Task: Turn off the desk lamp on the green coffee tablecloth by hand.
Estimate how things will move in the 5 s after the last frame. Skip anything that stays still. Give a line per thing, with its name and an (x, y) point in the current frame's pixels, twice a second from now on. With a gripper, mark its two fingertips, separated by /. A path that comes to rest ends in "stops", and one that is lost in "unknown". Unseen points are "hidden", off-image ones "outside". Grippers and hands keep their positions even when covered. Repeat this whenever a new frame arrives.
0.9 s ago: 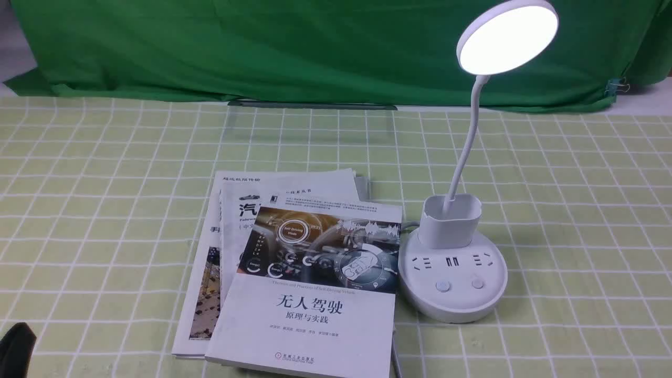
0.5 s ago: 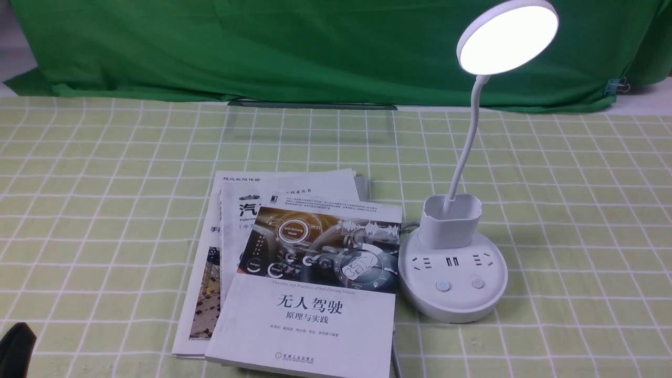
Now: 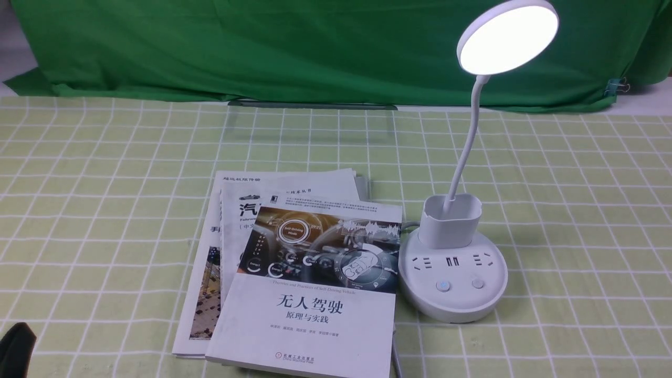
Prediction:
robot's right gripper: outside outside outside (643, 302)/(648, 302) (483, 290)/(487, 288) (478, 277)/(481, 276) (482, 271)/(485, 270) (479, 272)/(482, 271) (482, 274)/(485, 273) (560, 307)/(564, 305) (632, 257)/(636, 255)

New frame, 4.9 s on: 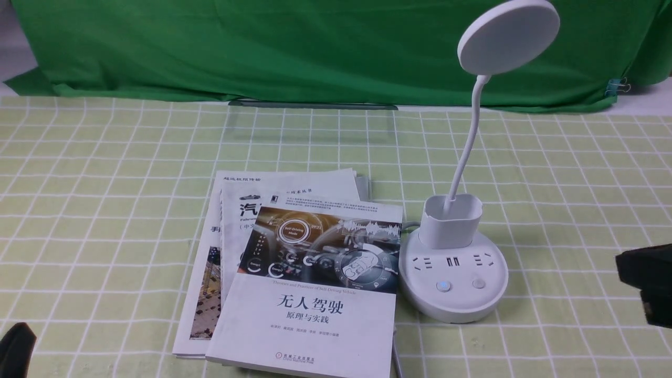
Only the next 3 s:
robot's right gripper: (616, 262)/(622, 260) outside outside outside outside stops

